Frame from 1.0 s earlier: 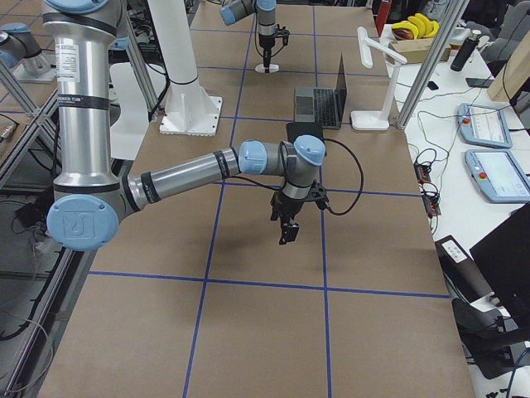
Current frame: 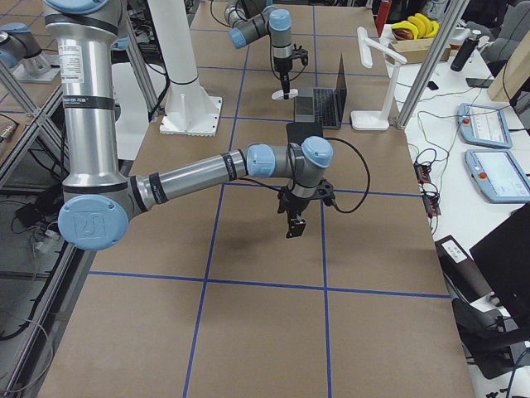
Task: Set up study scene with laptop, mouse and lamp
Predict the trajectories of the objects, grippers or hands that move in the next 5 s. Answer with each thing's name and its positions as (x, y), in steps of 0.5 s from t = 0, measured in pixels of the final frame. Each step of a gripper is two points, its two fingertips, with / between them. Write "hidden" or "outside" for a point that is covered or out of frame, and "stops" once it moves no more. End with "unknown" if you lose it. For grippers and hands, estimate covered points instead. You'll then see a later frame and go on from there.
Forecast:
white computer mouse: (285, 95) (292, 107) (298, 119) (304, 129) (305, 132) stops
robot's left gripper: (286, 93)/(288, 100) (301, 115)/(304, 122) (302, 122)/(304, 130) (305, 125)/(308, 133) (306, 125)/(309, 133) (304, 115)/(306, 125) (292, 72)/(293, 81) (297, 41)/(298, 51) (313, 15)/(313, 24) outside/(322, 5) outside
robot's right gripper: (280, 214)/(289, 237) (286, 215)/(295, 238) (287, 213)/(296, 236) (287, 212)/(296, 234) (287, 211)/(296, 234) (289, 209)/(298, 231) (300, 203)/(305, 225) (312, 202)/(312, 224) (313, 209)/(313, 233) (313, 218)/(313, 243) (313, 226)/(314, 251)

